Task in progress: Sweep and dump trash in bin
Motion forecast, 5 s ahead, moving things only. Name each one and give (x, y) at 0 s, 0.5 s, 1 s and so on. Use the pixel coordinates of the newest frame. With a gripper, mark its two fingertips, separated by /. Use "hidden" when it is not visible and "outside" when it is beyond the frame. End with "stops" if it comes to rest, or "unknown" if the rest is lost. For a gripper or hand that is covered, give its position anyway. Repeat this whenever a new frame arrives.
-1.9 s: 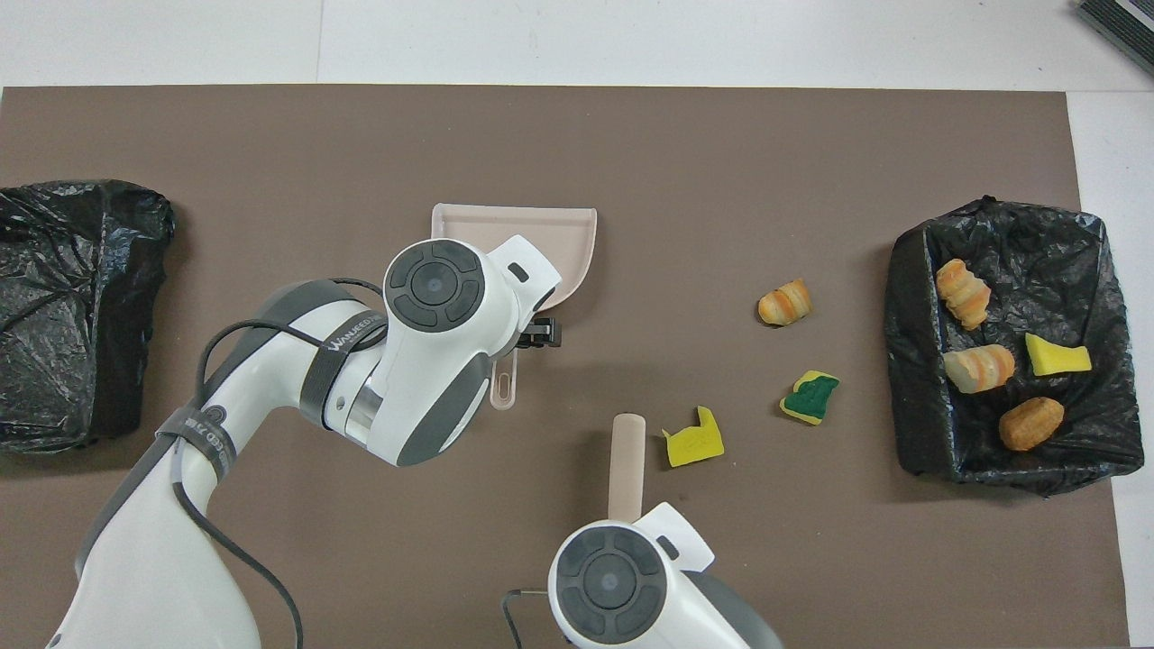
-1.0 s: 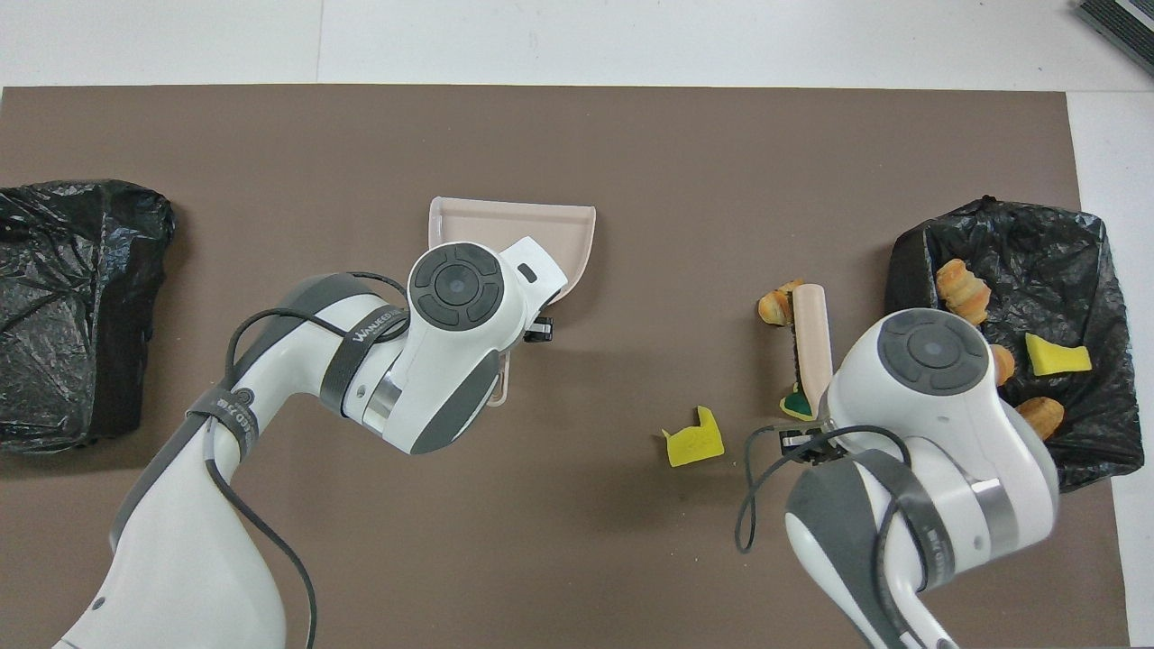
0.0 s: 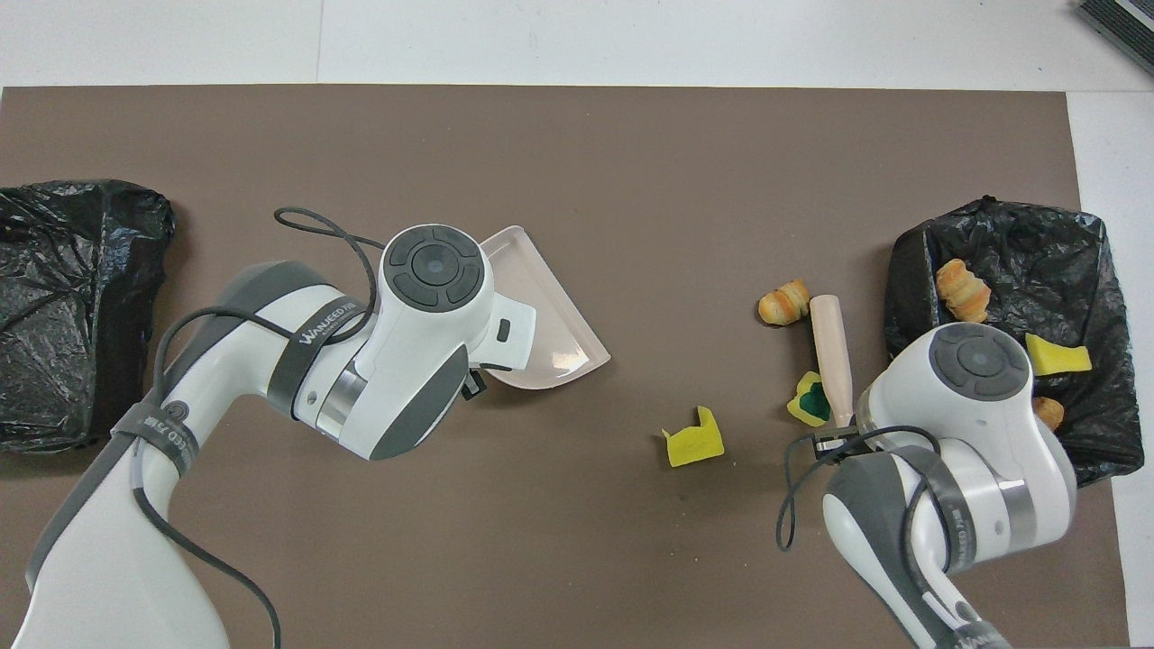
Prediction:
beige dustpan: (507, 334) (502, 346) (504, 369) (507, 386) (505, 386) (509, 397) (513, 412) (514, 416) (514, 416) (512, 411) (506, 395)
beige hand brush: (842, 404) (748, 392) (650, 401) (589, 431) (637, 443) (687, 504) (694, 546) (643, 528) (589, 509) (619, 465) (702, 333)
small croissant: (784, 303) (703, 286) (626, 274) stops
green and yellow sponge piece: (810, 398) (729, 392) (631, 406) (553, 442) (538, 440) (522, 434) (514, 436) (510, 432) (503, 418) (501, 413) (494, 395)
yellow sponge piece: (694, 440) (694, 440) hidden hidden (655, 454) (655, 454) (645, 451) (596, 432) (532, 406) (531, 398) (526, 375)
robot's left gripper: (449, 364)/(437, 345) (438, 375)/(429, 353) (436, 400)/(429, 377) (437, 415)/(432, 392) (437, 413)/(431, 391) (438, 419)/(434, 396) (438, 437)/(436, 414) stops
robot's right gripper: (847, 454)/(829, 456) (759, 438)/(741, 439) (659, 459)/(641, 462) (607, 491)/(590, 496) (682, 511)/(663, 516) (708, 576)/(687, 573) (696, 631)/(677, 625) (663, 591)/(644, 592) (598, 574)/(579, 575) (667, 496)/(648, 500) (731, 381)/(714, 388)

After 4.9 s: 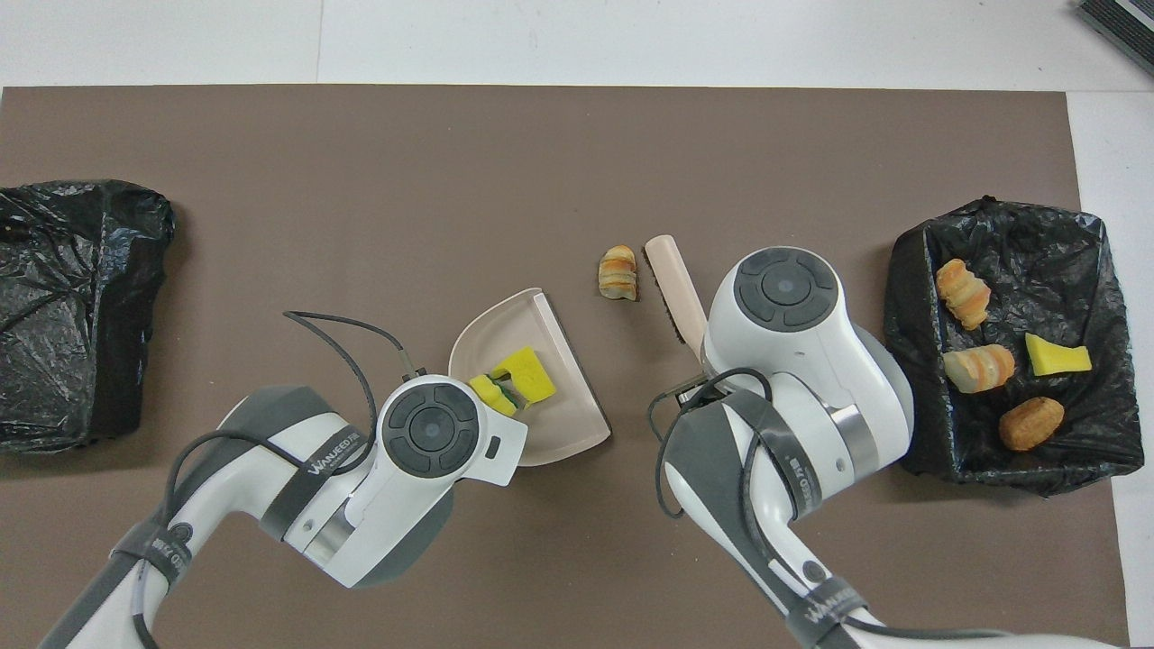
beige dustpan: (507, 395) (503, 393) (496, 388) (494, 388) (487, 390) (436, 367) (346, 345) (259, 340) (25, 332) (18, 344) (10, 349)
beige hand brush: (707, 339) (669, 296) (604, 348) (574, 375) (610, 401) (593, 437) (550, 477) (526, 503) (528, 521) stops
small croissant: (618, 274) (618, 274) (561, 324) (514, 341) (516, 344) (471, 321) (383, 296) (301, 290) (44, 280) hidden hidden
green and yellow sponge piece: (494, 395) (490, 397) (483, 393) (478, 395) (468, 396) (414, 377) (325, 362) (242, 363) (7, 375) hidden hidden
yellow sponge piece: (526, 375) (519, 373) (510, 368) (505, 379) (499, 381) (450, 358) (364, 336) (283, 332) (38, 330) hidden hidden
robot's left gripper: (440, 431)/(431, 410) (438, 435)/(427, 416) (430, 433)/(418, 413) (429, 433)/(418, 414) (421, 428)/(413, 407) (360, 398)/(351, 376) (224, 386)/(213, 362) (56, 397)/(40, 374) outside outside outside
robot's right gripper: (730, 391)/(713, 398) (700, 337)/(684, 345) (636, 390)/(622, 401) (612, 429)/(596, 440) (664, 454)/(646, 463) (632, 517)/(610, 523) (561, 558)/(540, 561) (532, 581)/(513, 582) (557, 578)/(497, 581) (617, 537)/(533, 540) (747, 452)/(655, 463)

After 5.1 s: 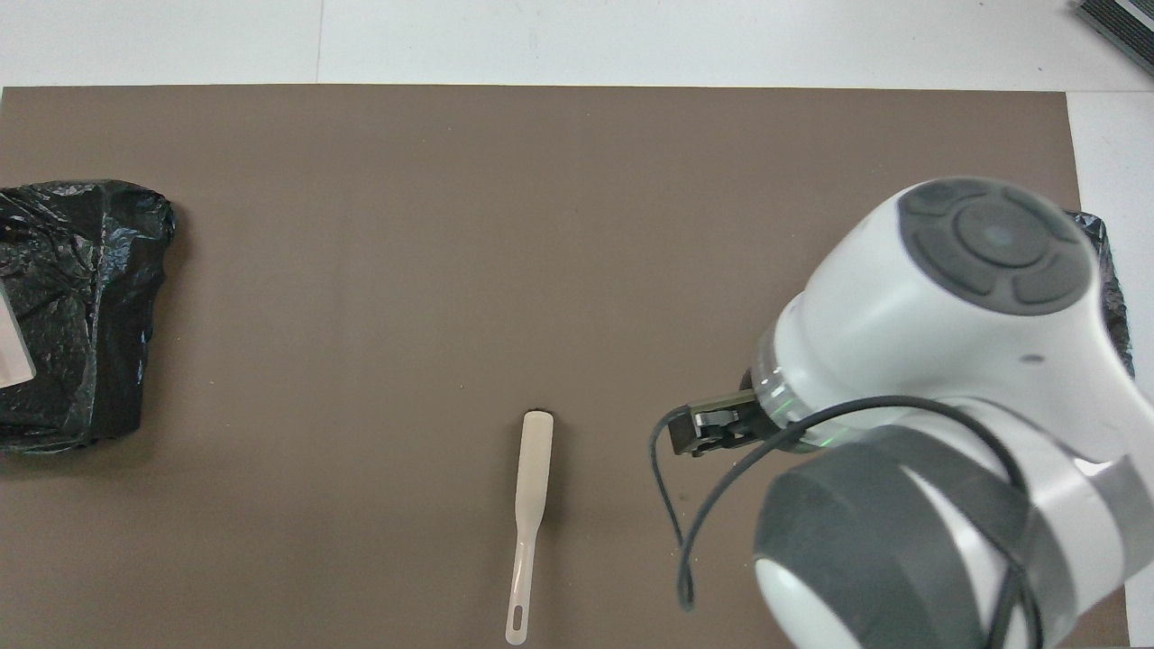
beige dustpan: (9, 350) (2, 373) (2, 373) (3, 372) hidden hidden hidden hidden (9, 362) (88, 317) (194, 288)
robot's left gripper: outside outside outside outside outside outside outside outside outside outside (101, 357)/(77, 341)
robot's right gripper: (778, 435)/(685, 449) (960, 357)/(867, 382) (1095, 322)/(992, 334) (1101, 336)/(997, 345) (1097, 339)/(995, 345) (1078, 343)/(979, 345) stops

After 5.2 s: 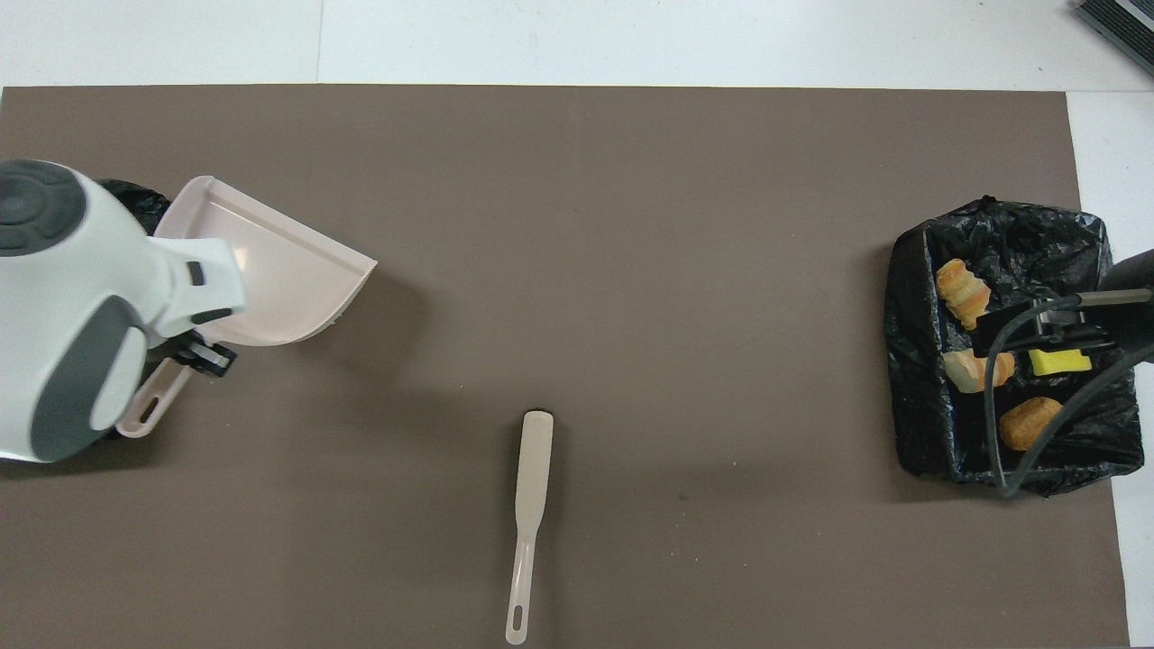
beige dustpan: (251, 281) (420, 276) (459, 259) (488, 250) (521, 243) stops
robot's left gripper: (192, 358)/(166, 345) (418, 345)/(394, 343) (490, 304)/(467, 305) (529, 296)/(507, 298) (539, 284)/(498, 289) (528, 268)/(461, 280) (420, 276)/(342, 287) (242, 282)/(144, 289) (98, 310)/outside (61, 298)/outside (56, 307)/outside

